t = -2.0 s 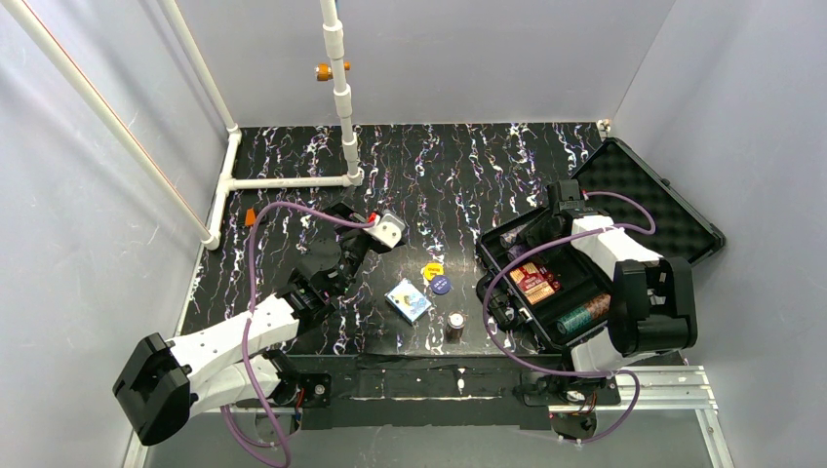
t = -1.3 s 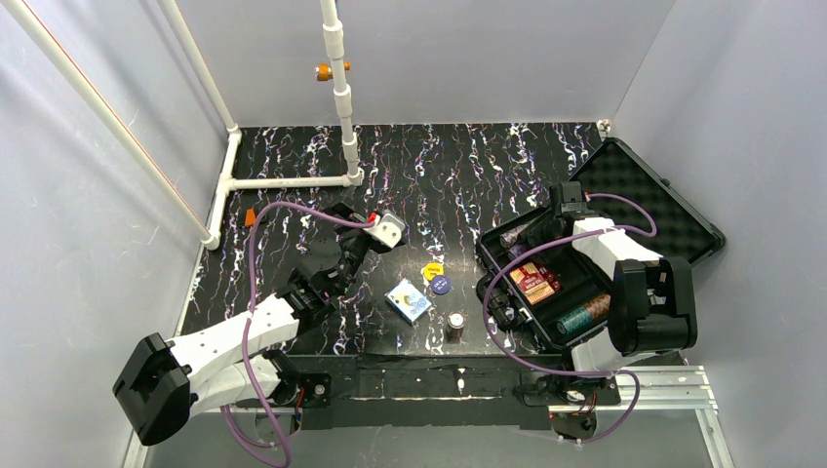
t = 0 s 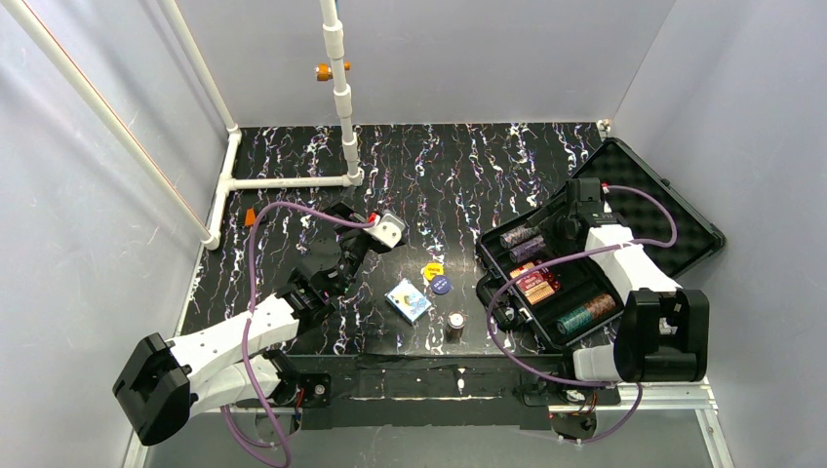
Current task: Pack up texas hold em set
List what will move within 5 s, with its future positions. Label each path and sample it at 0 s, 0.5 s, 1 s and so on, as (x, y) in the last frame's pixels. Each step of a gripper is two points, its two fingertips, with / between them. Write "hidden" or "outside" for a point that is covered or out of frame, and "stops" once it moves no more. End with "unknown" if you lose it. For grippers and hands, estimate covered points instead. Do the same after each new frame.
black poker case: (596, 248) (596, 248) (596, 248) (596, 248) (596, 248) (591, 247) (579, 245) (560, 236) (552, 233) stops
left gripper: (336, 208)/(401, 242) (336, 208)/(401, 242) (339, 208)/(402, 242) (340, 208)/(403, 242) (340, 208)/(403, 242) (340, 208)/(403, 242) (340, 208)/(403, 242) (340, 208)/(403, 242) (339, 207)/(403, 242) (341, 210)/(402, 250) (367, 231)/(406, 265)
right gripper: (536, 226)/(548, 247) (520, 225)/(538, 244) (506, 231)/(522, 247) (492, 238)/(507, 251) (480, 237)/(496, 249) (474, 230)/(489, 242) (467, 222)/(480, 231) (450, 214)/(464, 223) (434, 209)/(451, 223) (435, 211)/(456, 223) (468, 229)/(491, 233)

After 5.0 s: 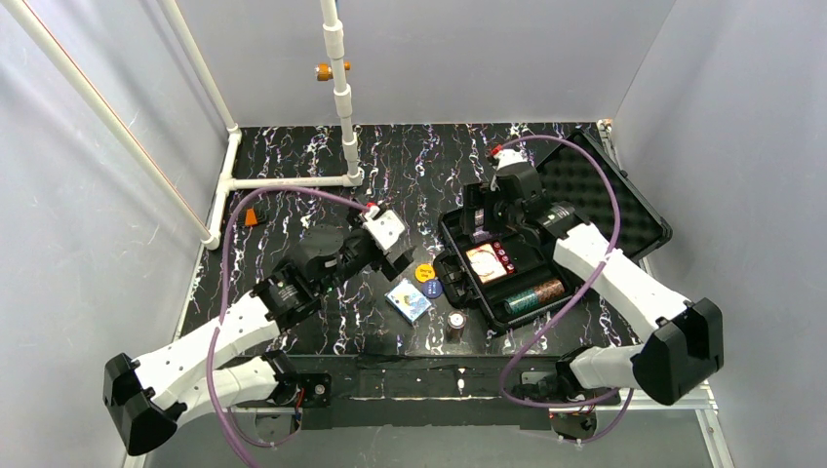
left gripper: (367, 231)/(406, 265) (384, 267)/(408, 292) (390, 288)/(412, 311) (397, 298)/(419, 318) (402, 300)/(424, 321) (398, 296)/(422, 318) (391, 289)/(418, 313) (387, 288)/(412, 312) (385, 283)/(405, 314) (356, 245)/(368, 277) (337, 221)/(336, 263)
right gripper: (468, 229)/(491, 233) (472, 239)/(497, 242) (476, 245)/(499, 245) (478, 247)/(500, 246) (477, 247)/(499, 247) (476, 247)/(498, 247) (475, 247)/(498, 247) (474, 248)/(498, 247) (469, 251)/(494, 253) (443, 267)/(469, 265) (396, 305)/(420, 284)

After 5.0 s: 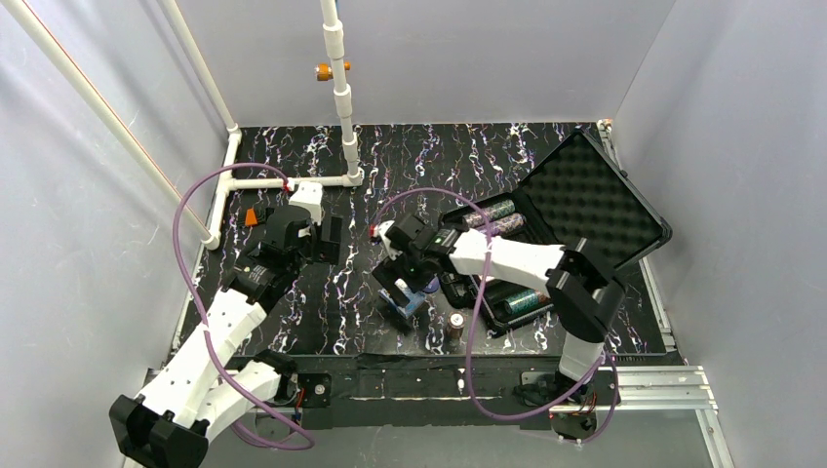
blue card deck: (402, 297) (405, 297) (406, 297) (416, 288) (449, 263) (481, 237) hidden hidden (519, 255) stops
right gripper: (393, 308)/(416, 286) (393, 309)/(419, 287) (393, 311)/(419, 287) (404, 302)/(429, 279) (436, 271)/(462, 256) (467, 241)/(496, 233) (497, 240)/(521, 235) (509, 255)/(534, 247) stops

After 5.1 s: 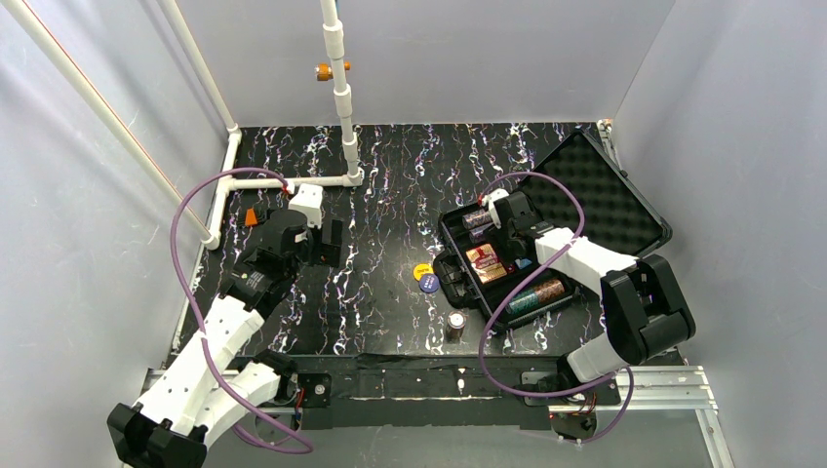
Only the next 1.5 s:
right gripper: (508, 260)/(536, 251) (507, 259)/(536, 250) (502, 253)/(537, 246) (508, 242)/(540, 242)

